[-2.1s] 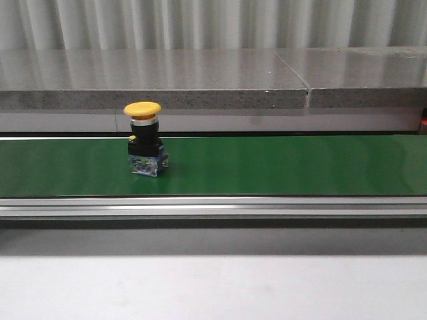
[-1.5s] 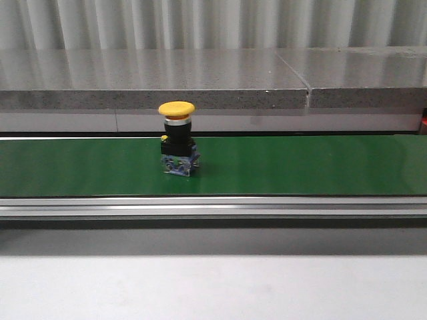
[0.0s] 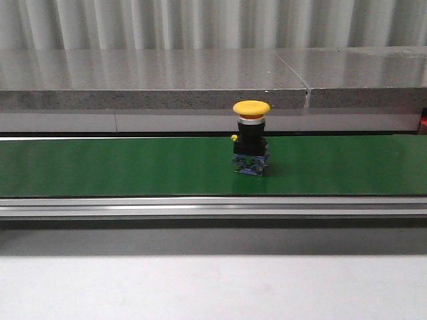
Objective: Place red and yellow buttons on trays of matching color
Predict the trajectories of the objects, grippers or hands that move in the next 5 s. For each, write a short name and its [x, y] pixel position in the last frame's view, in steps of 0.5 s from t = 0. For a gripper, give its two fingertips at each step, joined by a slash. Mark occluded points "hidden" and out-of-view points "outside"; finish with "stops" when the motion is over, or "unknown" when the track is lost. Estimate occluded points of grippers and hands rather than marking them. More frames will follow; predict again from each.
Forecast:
yellow push button: [251, 138] [276, 137] [304, 137] [334, 137] [361, 137] [389, 137] [416, 136] [426, 131] hidden hidden hidden
robot's right gripper: outside outside outside outside outside outside [402, 135]/outside [418, 130]/outside outside outside outside

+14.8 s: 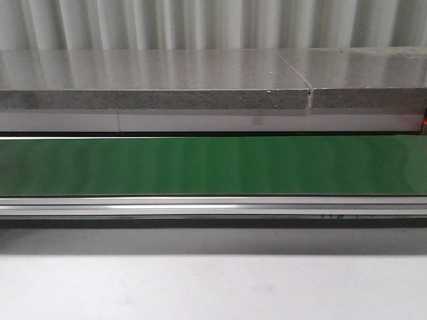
red push button: hidden hidden hidden [3, 131] [17, 131] [40, 130] [64, 130] [89, 130] [116, 129] [142, 129] [165, 129]

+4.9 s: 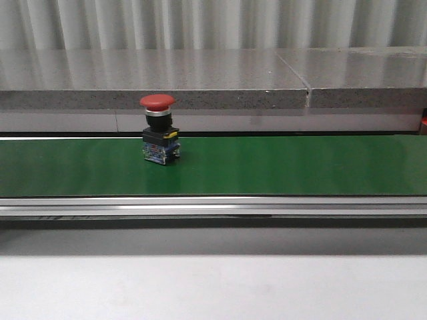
red push button: [160, 129] [185, 129] [210, 129] [235, 129] [260, 129] [285, 128] [310, 128] [335, 128] [361, 128] [387, 127] [408, 126]
yellow push button: hidden hidden hidden hidden [0, 137] [8, 136] [25, 136] [48, 135] [74, 135] [100, 135] [127, 135]
robot's right gripper: outside outside outside outside outside outside outside outside outside outside [400, 120]/outside

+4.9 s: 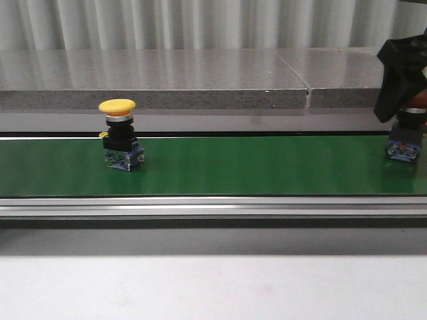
yellow push button: [121, 135] [147, 135] [173, 135] [197, 134] [222, 134] [247, 133] [271, 133] [297, 133] [325, 133] [352, 133] [380, 132]
robot's right gripper: [398, 115]/outside outside outside outside outside outside outside outside outside outside outside

